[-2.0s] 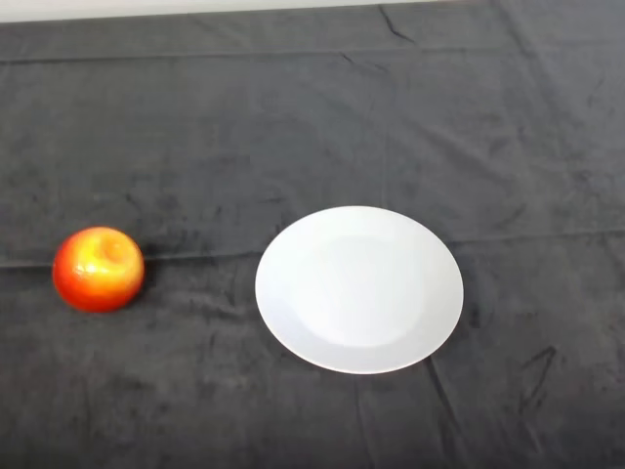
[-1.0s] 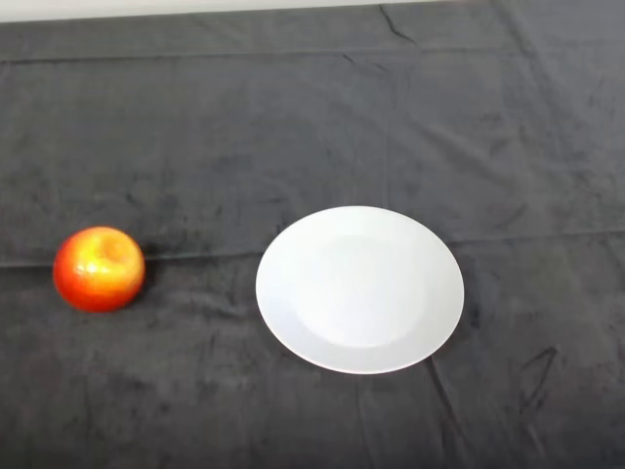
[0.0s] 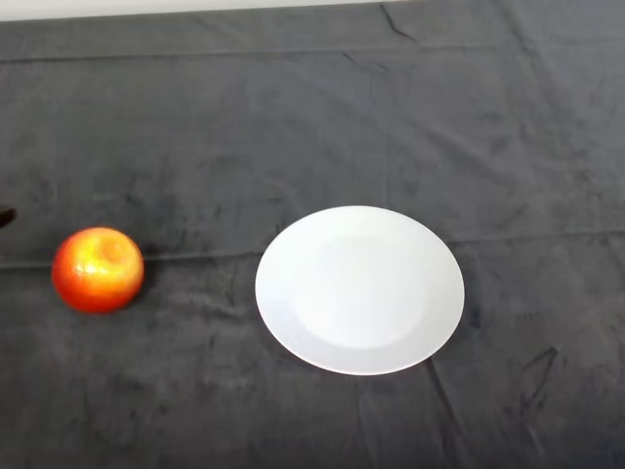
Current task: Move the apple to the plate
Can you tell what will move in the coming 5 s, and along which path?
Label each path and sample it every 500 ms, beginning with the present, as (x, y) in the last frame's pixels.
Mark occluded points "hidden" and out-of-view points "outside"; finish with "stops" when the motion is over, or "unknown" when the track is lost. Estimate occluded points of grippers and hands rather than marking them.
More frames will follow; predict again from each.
red and yellow apple: (98, 270) (94, 273) (90, 259) (132, 259) (158, 243) (225, 224) (293, 257) (372, 264) (390, 268) (365, 275) (376, 296)
robot's left hand: outside (37, 173) (103, 225) (152, 267) (181, 273) (244, 256) (306, 290) (376, 297) (372, 273) (310, 168) (117, 53)

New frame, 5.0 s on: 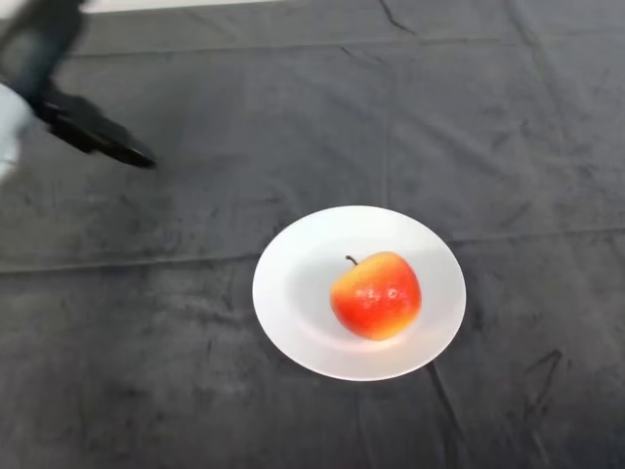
red and yellow apple: (376, 296) (389, 266) (368, 285) (378, 277) (382, 272) (373, 282) (383, 268) (375, 269) (377, 278) (376, 275) (383, 271)
robot's left hand: (117, 53) outside outside outside outside outside outside outside outside outside outside

